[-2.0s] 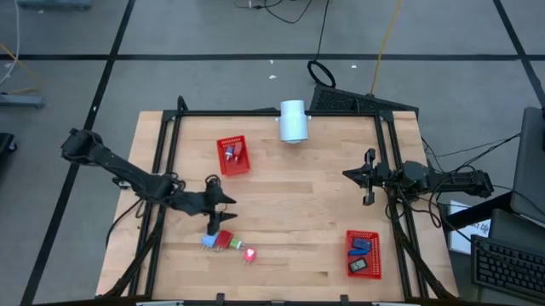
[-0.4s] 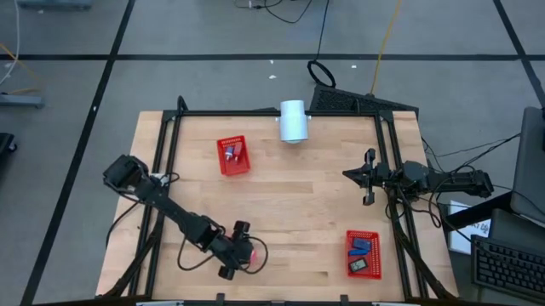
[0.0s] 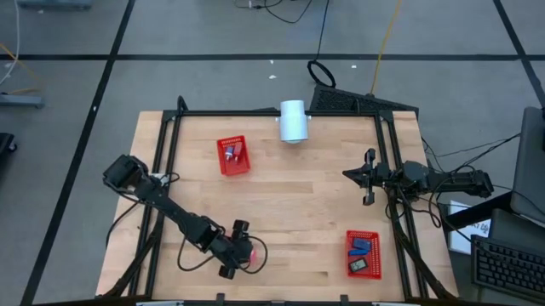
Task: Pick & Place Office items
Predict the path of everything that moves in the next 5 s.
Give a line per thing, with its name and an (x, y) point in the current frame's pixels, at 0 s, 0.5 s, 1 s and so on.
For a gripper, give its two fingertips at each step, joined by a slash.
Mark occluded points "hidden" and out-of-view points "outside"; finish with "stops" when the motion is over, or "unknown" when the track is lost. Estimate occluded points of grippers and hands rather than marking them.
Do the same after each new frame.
pink plug adapter: (250, 255) (250, 255) (251, 255) (252, 254) (255, 247) (255, 226) (247, 203) (235, 178) (224, 163) (222, 159) (225, 158)
robot's left gripper: (253, 247)/(249, 261) (254, 244)/(251, 258) (257, 249)/(254, 263) (258, 247)/(256, 259) (260, 243)/(258, 254) (259, 221)/(259, 233) (247, 195)/(249, 205) (238, 172)/(242, 181) (227, 156)/(232, 162) stops

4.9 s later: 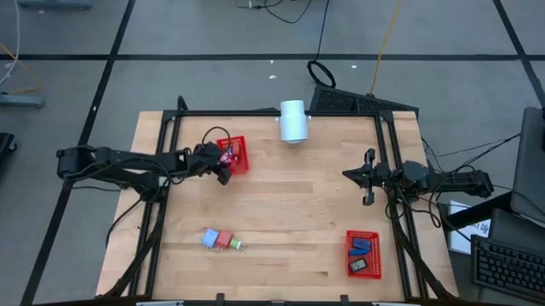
robot's left gripper: (225, 158)/(231, 163) (226, 158)/(231, 163) (228, 160)/(232, 164) (229, 158)/(233, 162) (230, 160)/(233, 163) (230, 155)/(233, 159) (221, 157)/(221, 162) (214, 169)/(213, 176) (219, 214)/(215, 222) (233, 241)/(232, 247) (246, 238)/(246, 248)

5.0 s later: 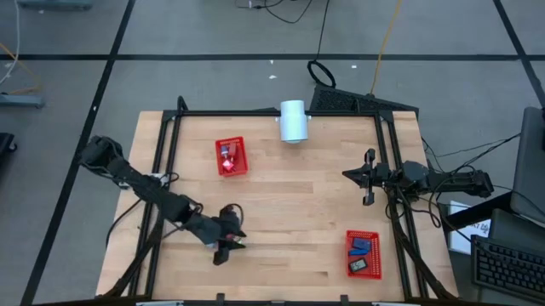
green plug adapter: (237, 244) (237, 244) hidden hidden hidden hidden hidden (251, 224) hidden (247, 226) (246, 226)
robot's left gripper: (246, 238)/(246, 248) (241, 242)/(237, 257) (240, 242)/(237, 254) (237, 241)/(234, 250) (237, 241)/(234, 250) (237, 241)/(234, 250) (244, 243)/(242, 252) (260, 219)/(262, 224) (259, 216)/(260, 222) (250, 220)/(252, 231) (249, 221)/(252, 231)

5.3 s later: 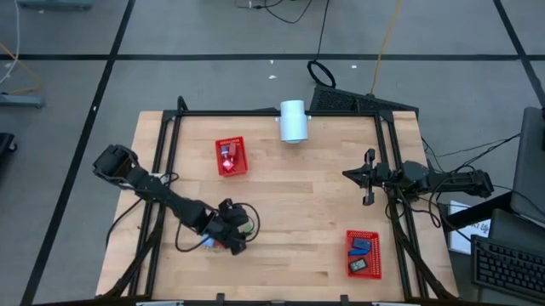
green plug adapter: (245, 226) (247, 227) (248, 229) (249, 229) (245, 219) (238, 202) (233, 186) (230, 168) (226, 156) (221, 154) (233, 153)
robot's left gripper: (248, 220)/(252, 234) (248, 219)/(252, 233) (250, 216)/(255, 231) (250, 219)/(253, 232) (251, 222)/(253, 229) (255, 212)/(256, 220) (233, 179)/(236, 186) (236, 166)/(238, 172) (227, 153)/(231, 157) (224, 154)/(228, 156) (235, 153)/(240, 155)

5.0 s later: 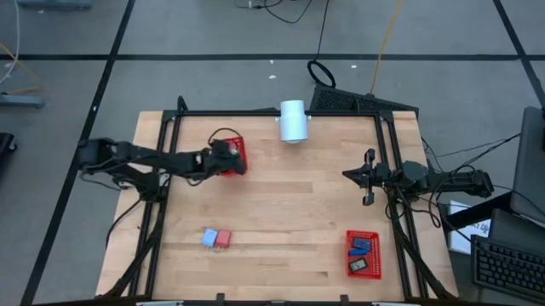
green plug adapter: (233, 153) (240, 154) hidden hidden hidden (239, 162) stops
robot's left gripper: (235, 153)/(240, 155) (240, 151)/(246, 153) (237, 151)/(243, 152) (236, 151)/(246, 154) (241, 154)/(248, 159) (242, 156)/(247, 162) (243, 183)/(245, 189) (238, 216)/(238, 222) (236, 236)/(236, 242) (228, 246)/(228, 251) (209, 247)/(209, 247)

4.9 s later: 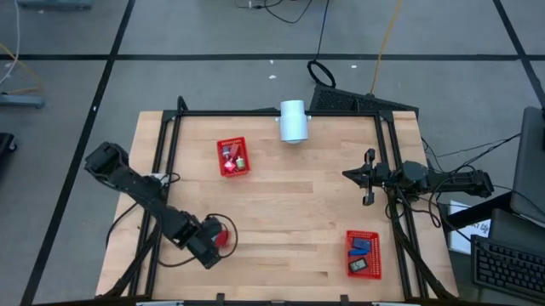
robot's left gripper: (210, 247)/(210, 247) (205, 239)/(211, 243) (200, 239)/(209, 246) (191, 232)/(201, 239) (199, 230)/(208, 237) (201, 231)/(209, 239) (199, 230)/(208, 238) (202, 231)/(211, 238) stops

